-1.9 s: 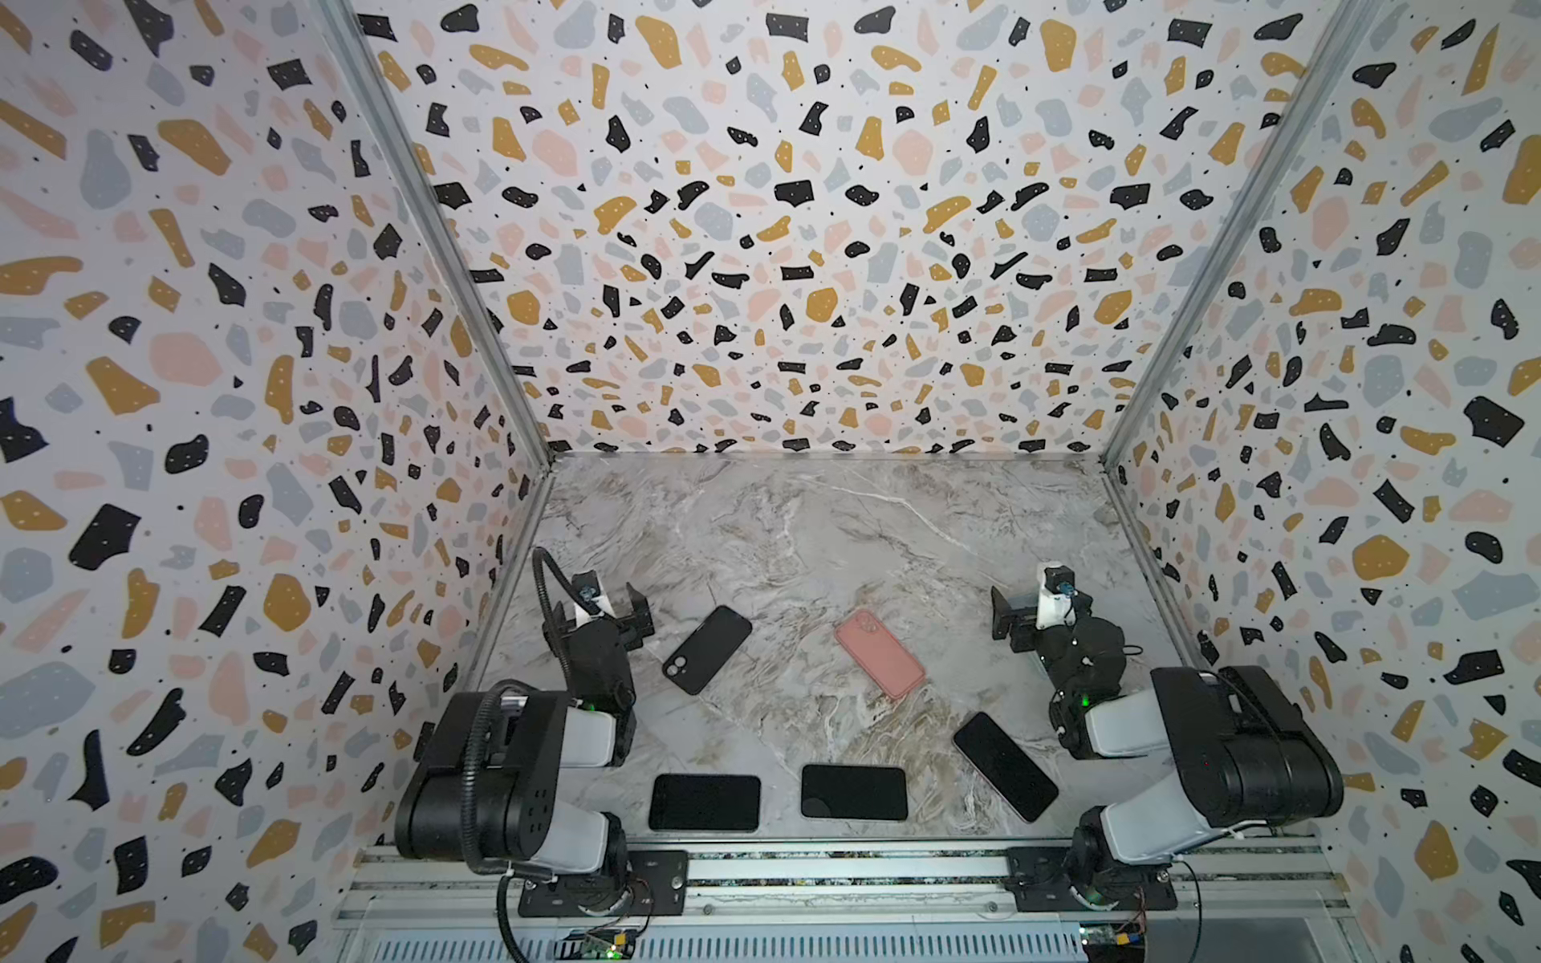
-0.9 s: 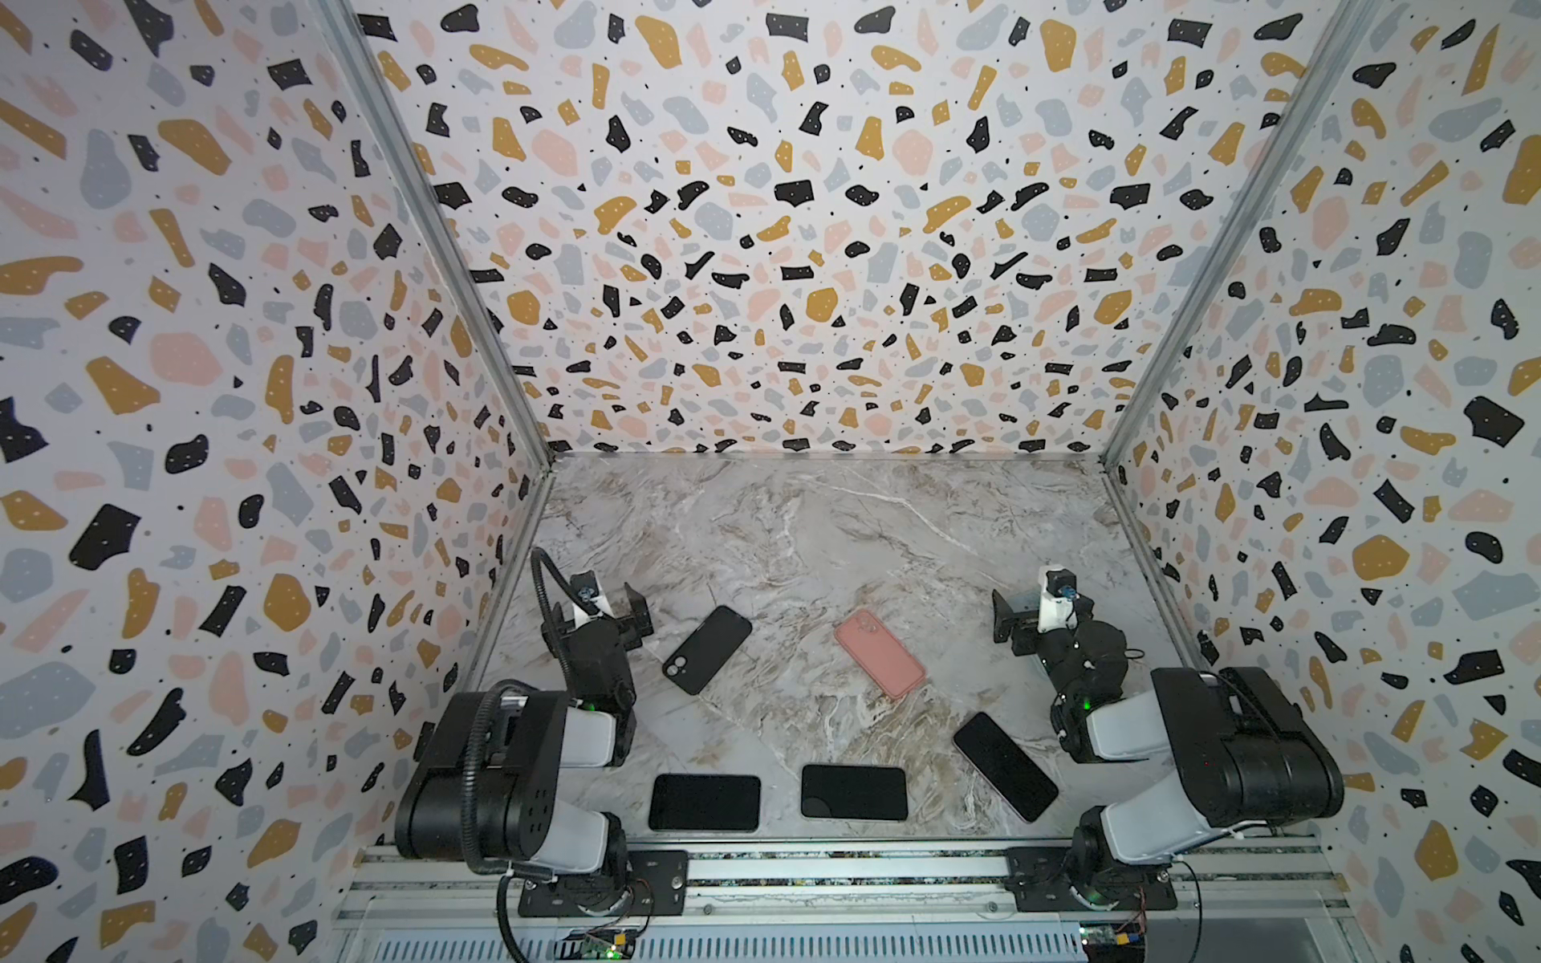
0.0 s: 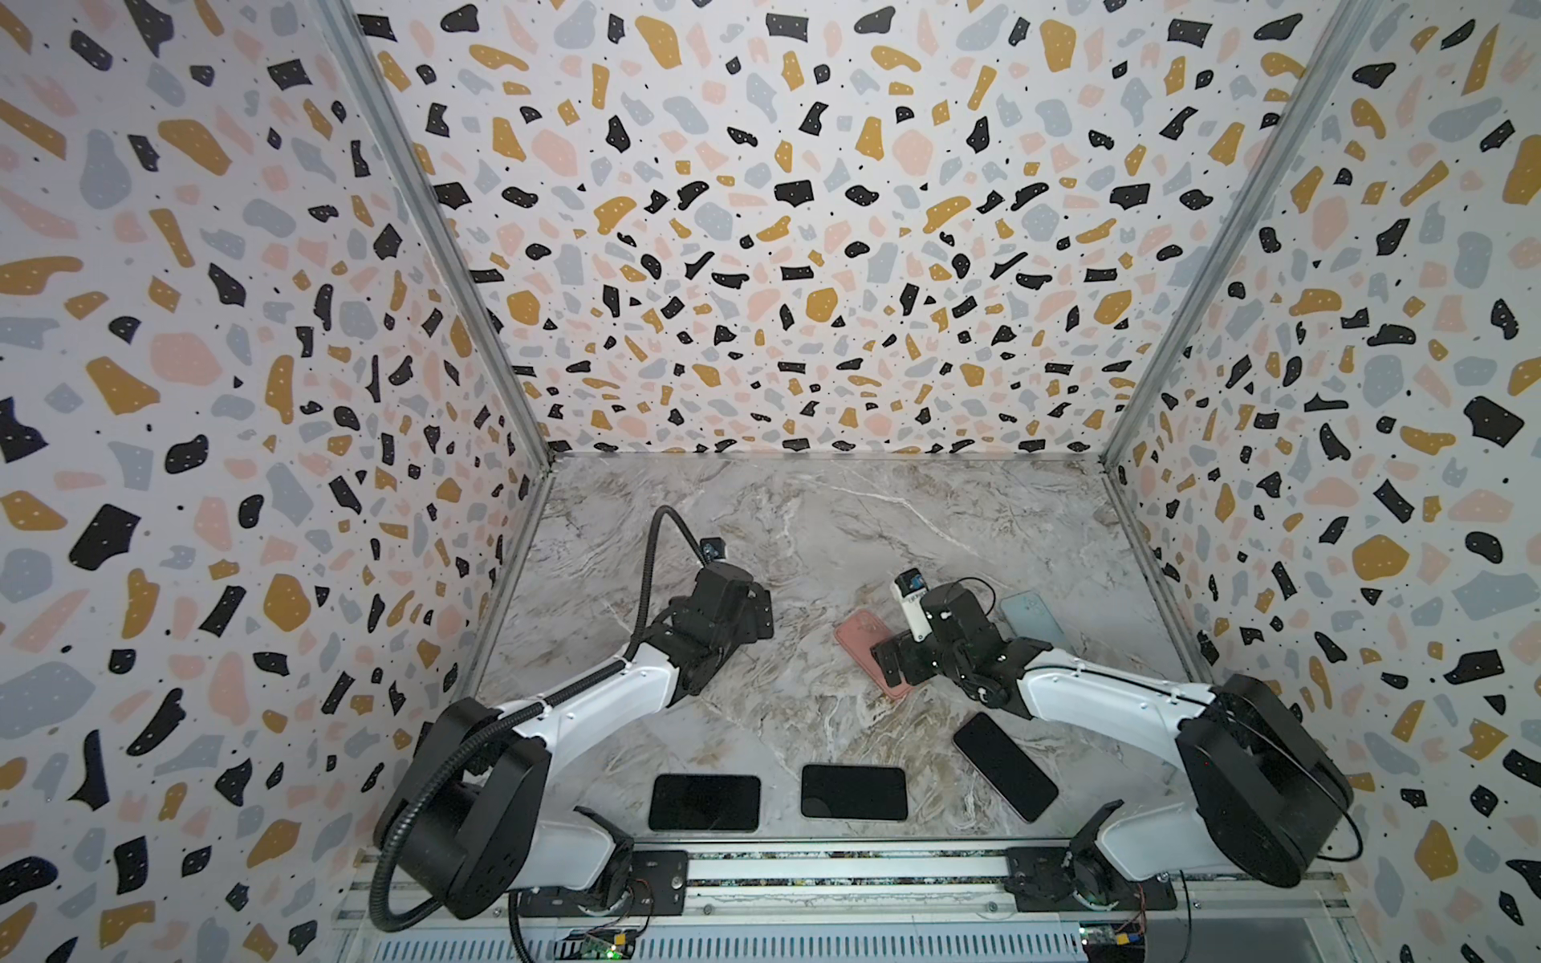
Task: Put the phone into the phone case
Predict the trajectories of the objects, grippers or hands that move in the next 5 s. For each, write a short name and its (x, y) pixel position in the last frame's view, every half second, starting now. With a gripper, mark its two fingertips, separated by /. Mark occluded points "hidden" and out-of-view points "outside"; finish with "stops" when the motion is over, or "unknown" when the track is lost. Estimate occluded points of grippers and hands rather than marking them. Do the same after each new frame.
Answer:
robot's left gripper: (703, 601)/(762, 597) (752, 645)/(806, 648) (759, 653)/(812, 656) (754, 658)/(807, 658) (751, 654)/(805, 652) (746, 666)/(799, 662) (740, 704)/(796, 702) (742, 722)/(797, 718) stops
robot's right gripper: (875, 648)/(924, 626) (868, 676)/(911, 649) (874, 667)/(919, 649) (867, 651)/(914, 646) (854, 650)/(903, 648) (854, 659)/(902, 655) (857, 748)/(900, 710) (851, 764)/(870, 705) (863, 823)/(859, 753) (867, 833)/(860, 765) (865, 826)/(860, 765)

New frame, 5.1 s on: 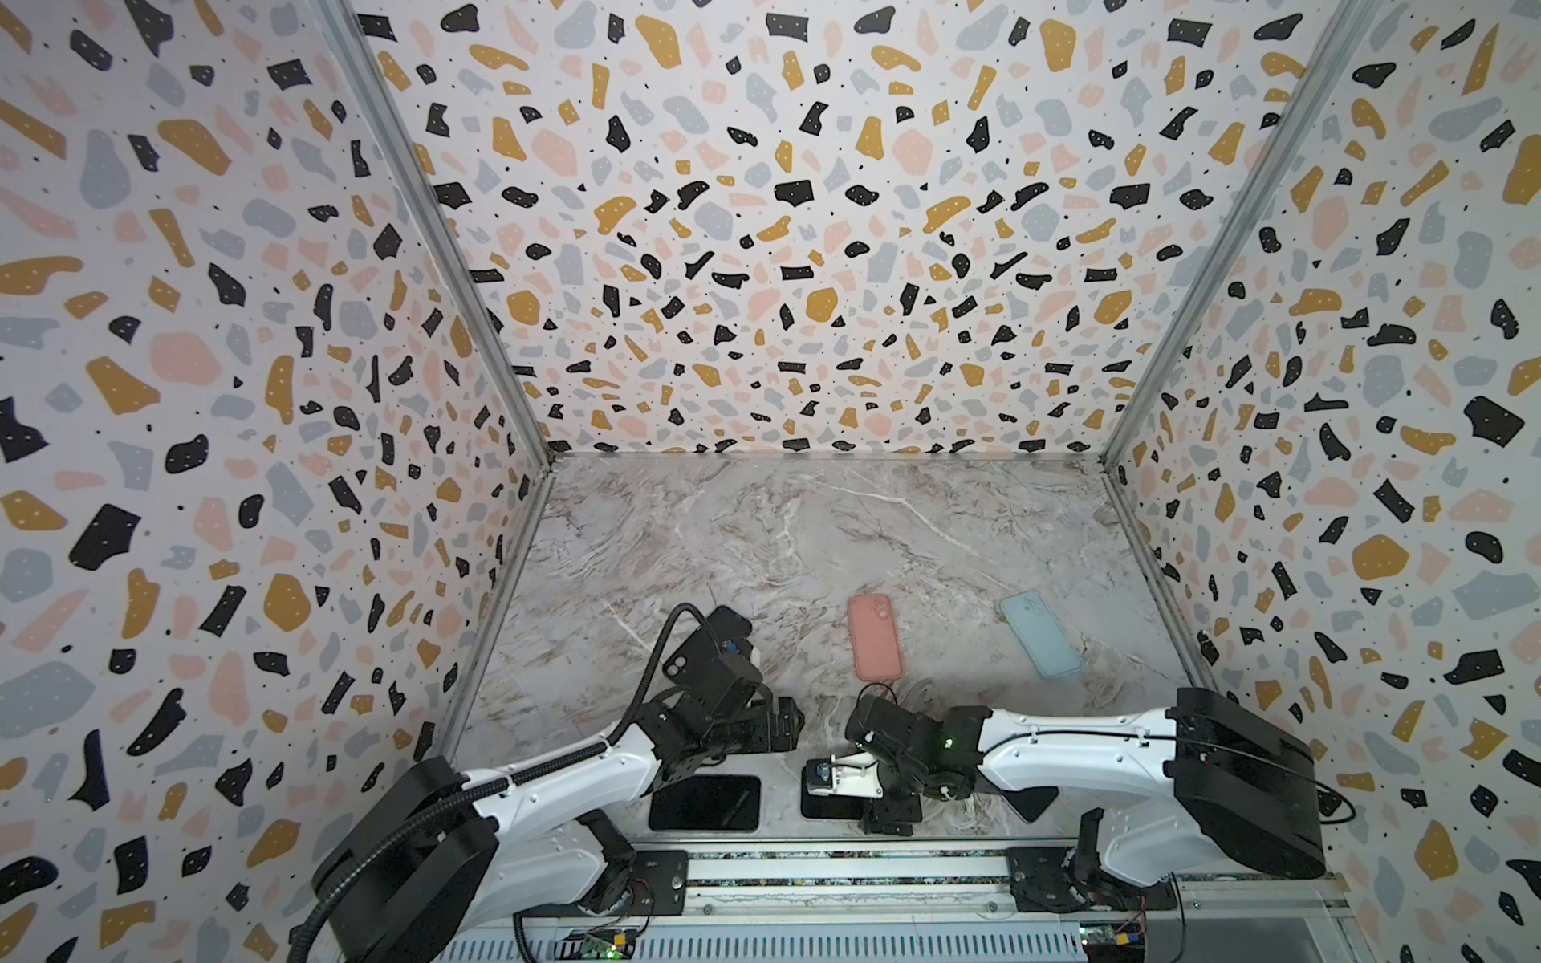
black phone: (855, 792) (852, 790) (848, 768) (849, 750) (844, 743) (843, 738) (843, 732) (844, 714) (854, 696) (871, 679) (878, 673)
robot's left gripper: (749, 722)/(802, 718) (757, 717)/(807, 711) (766, 727)/(807, 719) (780, 745)/(804, 737) (790, 744)/(808, 737) (797, 739)/(802, 738) (802, 730)/(803, 730) (806, 719)/(807, 719) (819, 701)/(820, 700) (838, 682)/(839, 682) (841, 680)/(842, 680)
robot's right gripper: (862, 823)/(859, 766) (858, 818)/(856, 766) (849, 790)/(855, 739) (845, 769)/(854, 720) (838, 765)/(848, 716) (832, 761)/(843, 713) (829, 761)/(846, 701) (830, 728)/(867, 700) (914, 684)/(930, 692) (918, 700)/(925, 708) (924, 687)/(926, 692)

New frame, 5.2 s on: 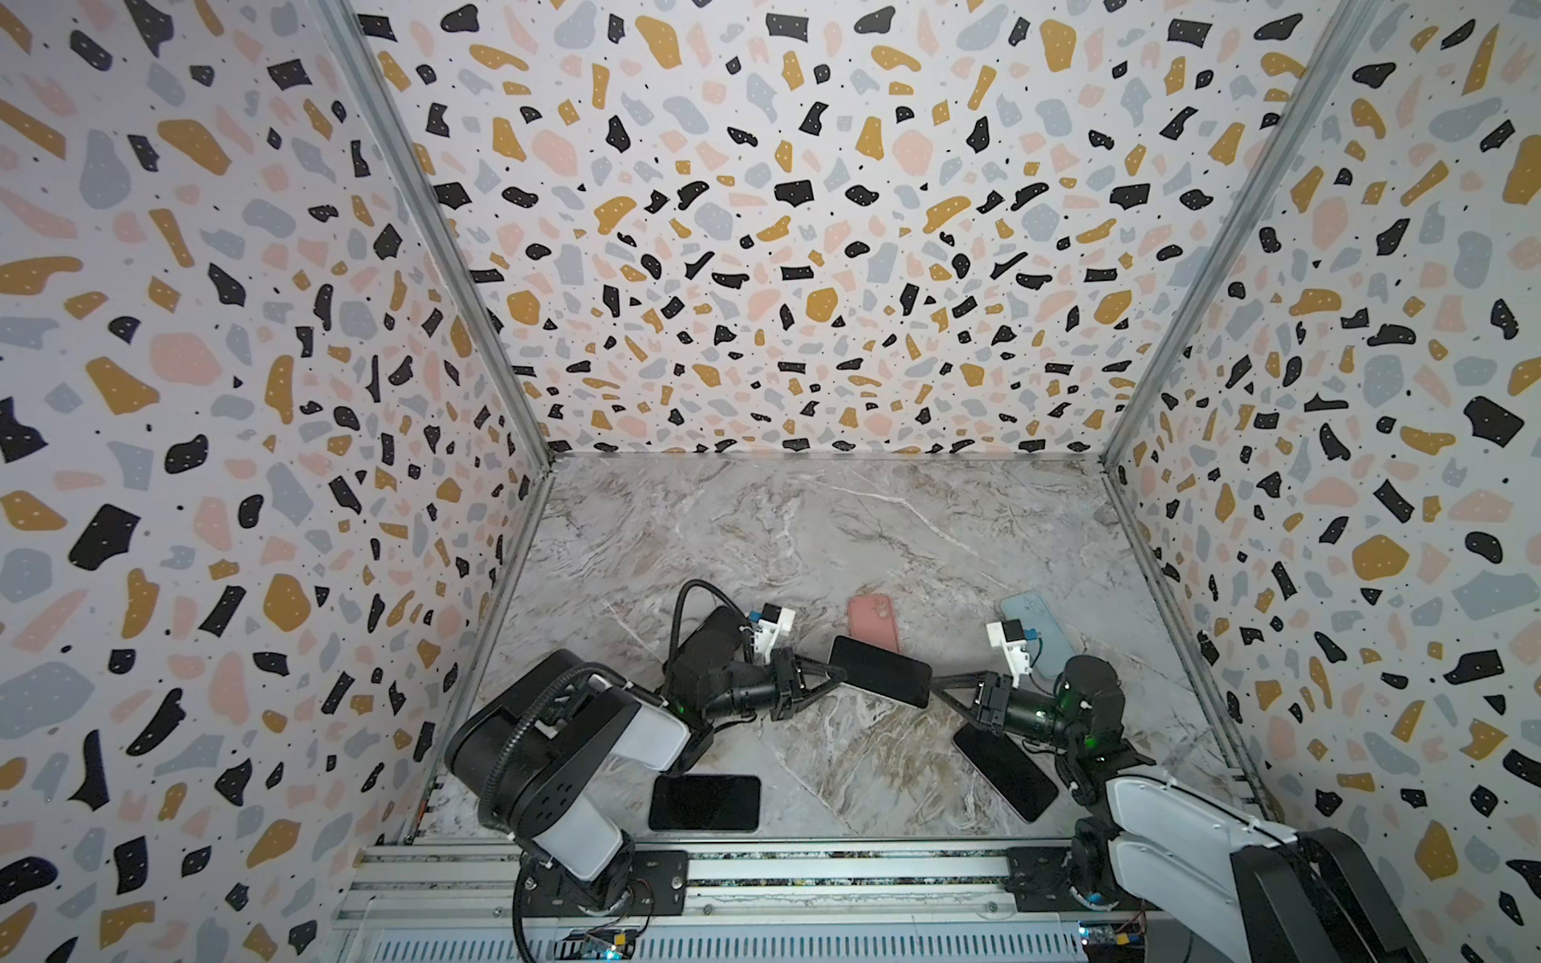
black phone: (879, 672) (885, 667) (892, 666) (902, 656) (927, 642) (945, 636) (946, 636) (946, 640) (942, 645) (925, 655) (908, 663)
pink phone case: (874, 636) (874, 636) (874, 636) (874, 636) (874, 636) (874, 636) (874, 636) (879, 632) (879, 634) (852, 660) (841, 673)
robot's left gripper: (842, 679)/(842, 678) (847, 677)/(847, 676) (852, 678)/(852, 677) (852, 653)/(868, 644) (843, 577)/(875, 586) (847, 584)/(874, 599) (854, 588)/(875, 602) (857, 597)/(865, 602) (844, 612)/(845, 612) (801, 654)/(801, 654) (786, 673)/(791, 673)
robot's right gripper: (932, 682)/(934, 687) (939, 679)/(940, 685) (937, 674)/(937, 676) (943, 669)/(943, 670) (977, 644)/(977, 646) (989, 643)/(990, 645) (989, 646)/(989, 648) (989, 648)/(989, 650) (987, 654)/(987, 656) (967, 660)/(967, 662) (946, 664)/(947, 666)

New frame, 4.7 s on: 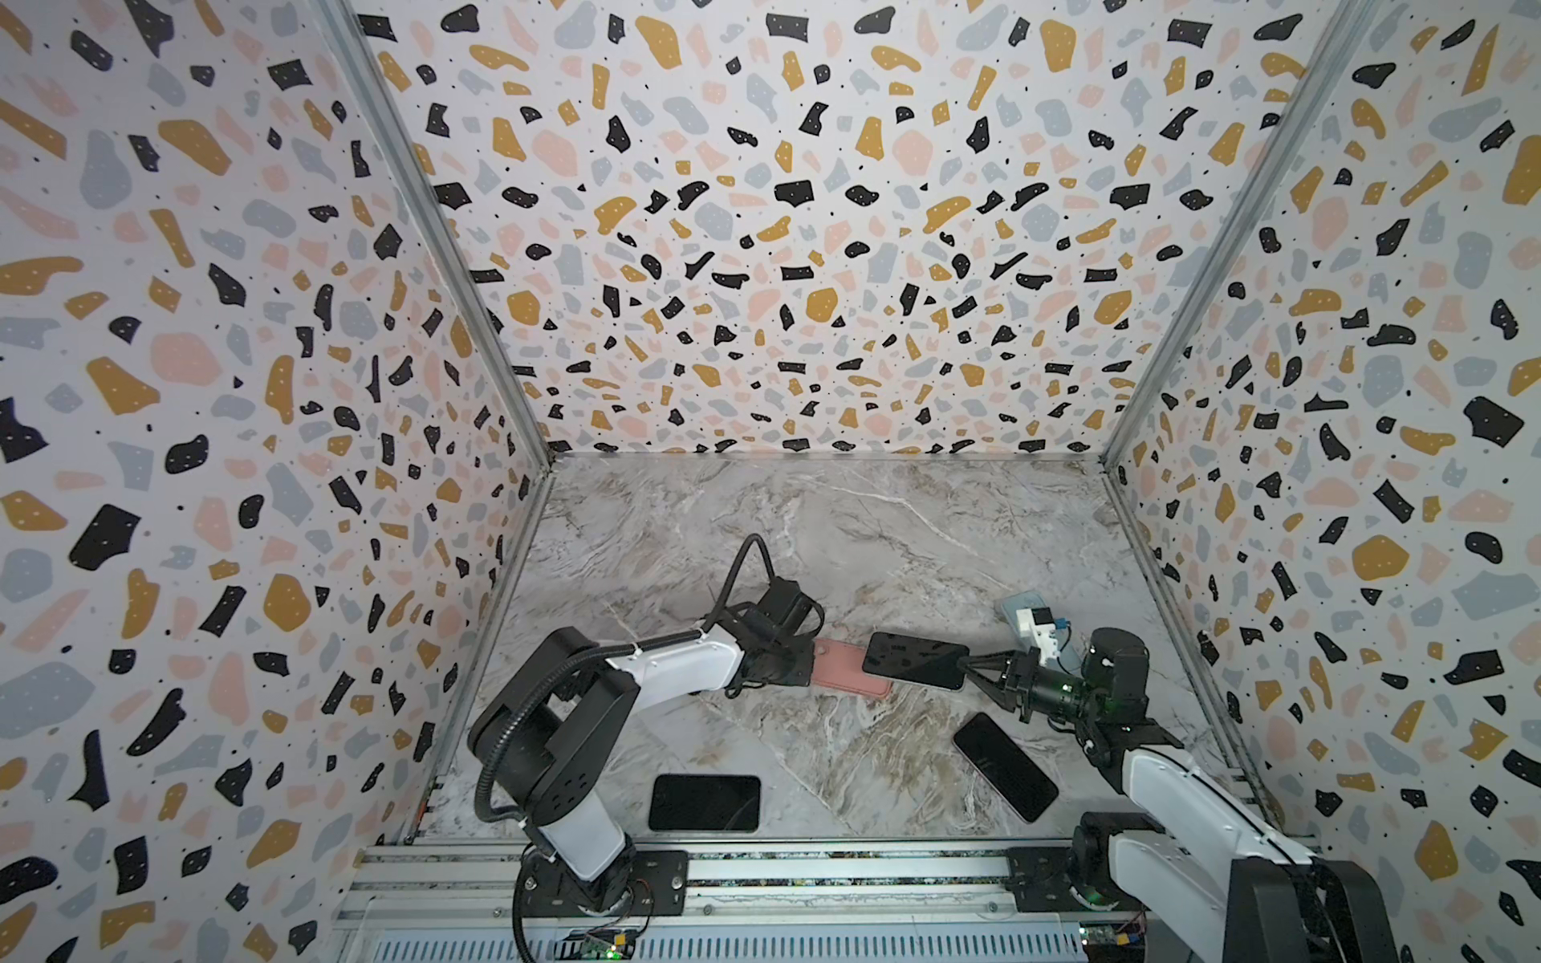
black phone: (915, 660) (904, 665) (890, 671) (873, 677) (869, 676) (868, 674) stops
robot's right gripper: (959, 662)/(959, 664) (944, 670)/(945, 672) (931, 669)/(932, 672) (910, 672)/(911, 675) (909, 670)/(910, 673) (908, 667)/(909, 670) (905, 665)/(906, 668) stops

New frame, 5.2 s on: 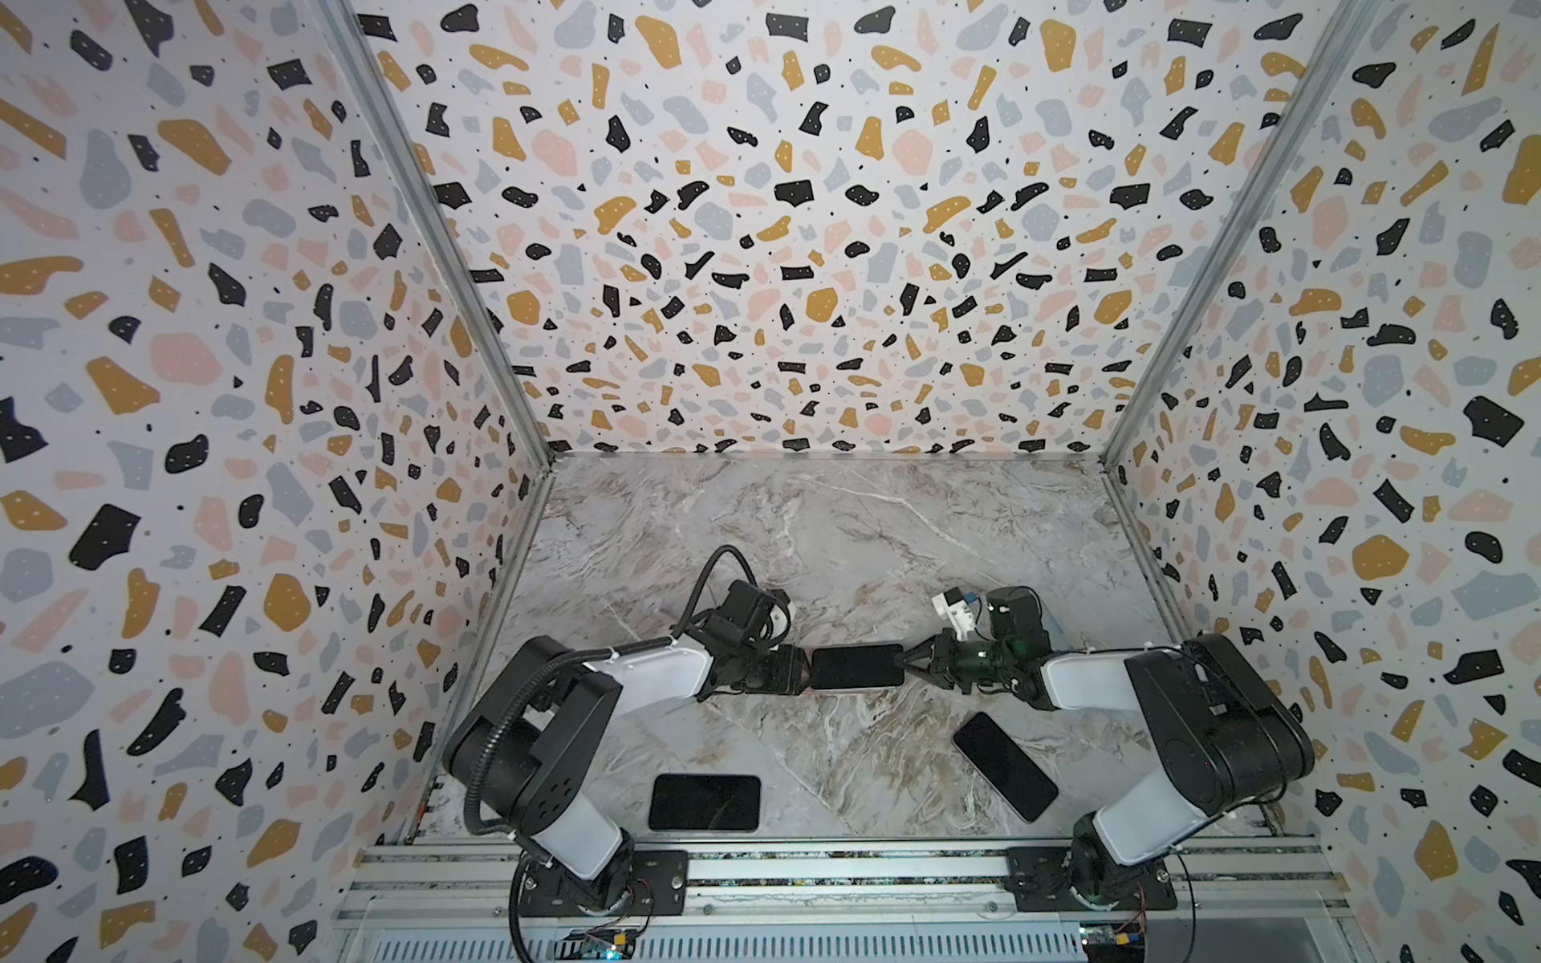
black phone: (857, 667) (855, 662) (850, 652) (847, 658) (844, 664) (840, 667) (837, 667) (833, 667) (829, 667) stops
pink phone case: (852, 669) (852, 664) (848, 652) (842, 658) (836, 664) (833, 667) (832, 667) stops
robot's left gripper: (787, 675)/(813, 677) (786, 674)/(810, 674) (787, 668)/(811, 667) (784, 665)/(808, 664) (781, 658)/(805, 657) stops
robot's right gripper: (896, 662)/(898, 664) (893, 660)/(895, 661) (888, 648)/(890, 650) (886, 647)/(888, 648) (883, 664)/(886, 666) (878, 667)/(881, 668) (876, 668)/(879, 670) (871, 666)/(875, 668) (869, 665)/(872, 667) (863, 663)/(866, 664) (858, 658)/(862, 659)

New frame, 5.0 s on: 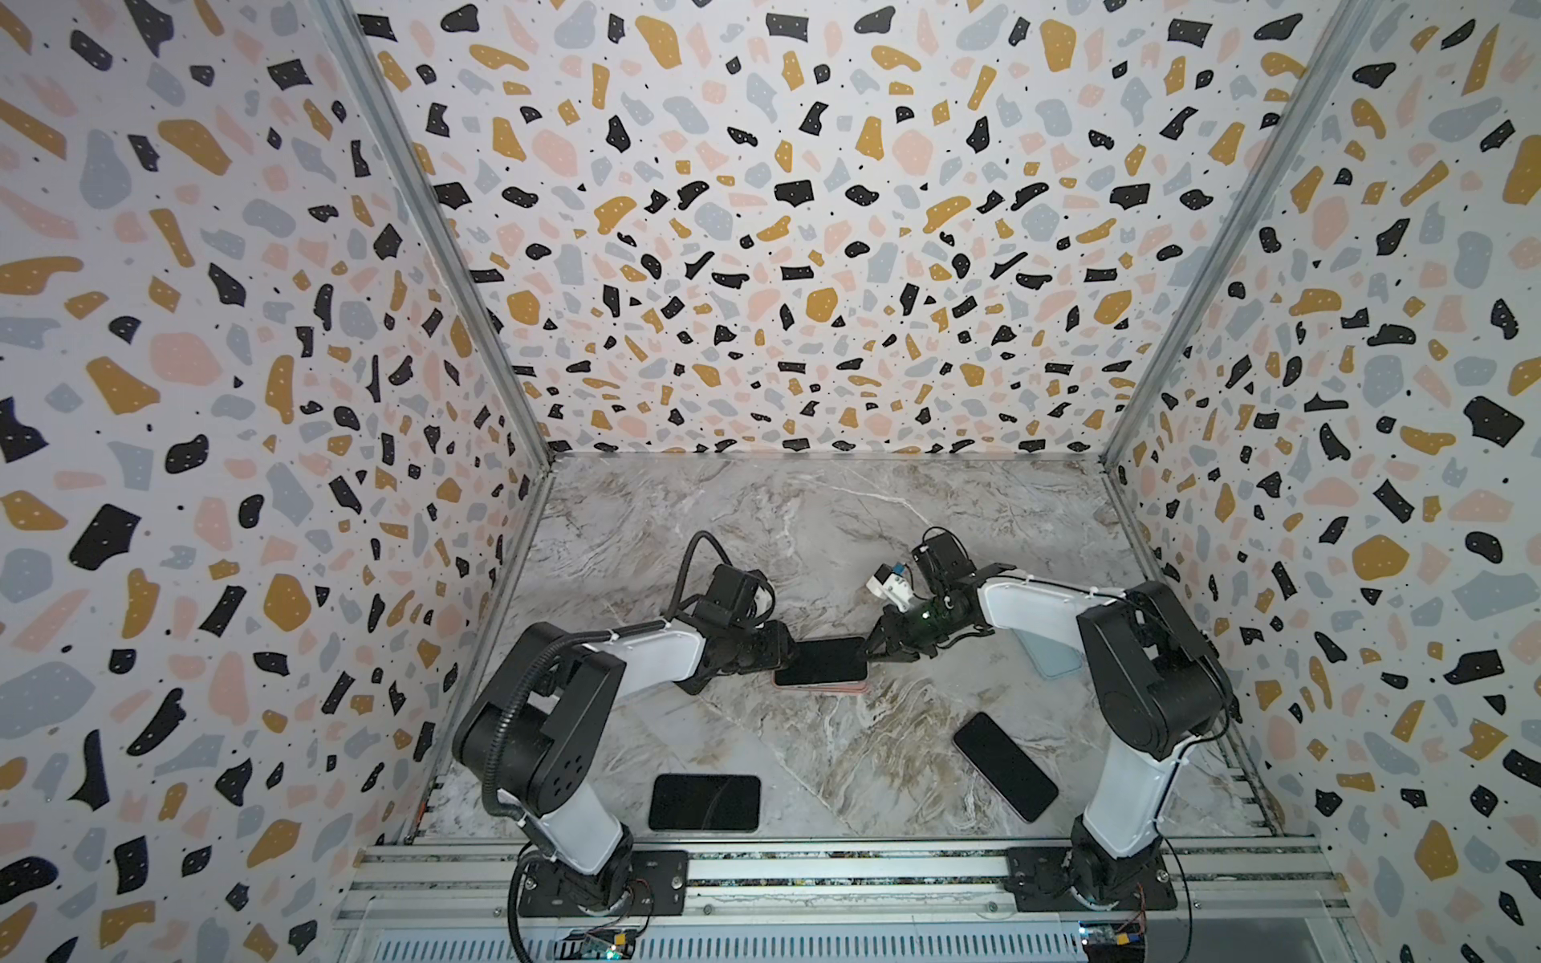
black phone: (821, 662) (821, 666) (821, 669) (819, 672) (823, 676) (828, 680) (833, 684) (833, 684) (833, 684) (838, 691) (848, 691)
pink phone case: (821, 672) (821, 672) (821, 672) (819, 674) (823, 678) (828, 682) (833, 686) (833, 686) (833, 686) (838, 693) (848, 693)
robot's left gripper: (777, 652)/(797, 649) (775, 658)/(794, 655) (774, 662)/(786, 659) (776, 662)/(784, 660) (775, 661)/(782, 660) (776, 668)/(788, 667) (773, 671)/(790, 669) (783, 676)/(807, 675) (789, 714)/(812, 711) (805, 702)/(817, 700) (823, 685)/(832, 684)
robot's right gripper: (858, 658)/(862, 659) (862, 672)/(865, 673) (859, 674)/(863, 675) (856, 677)/(860, 680) (855, 677)/(861, 680) (859, 685)/(874, 689) (860, 685)/(887, 690) (864, 669)/(890, 667) (852, 673)/(873, 668) (862, 697)/(876, 694) (864, 722)/(877, 719)

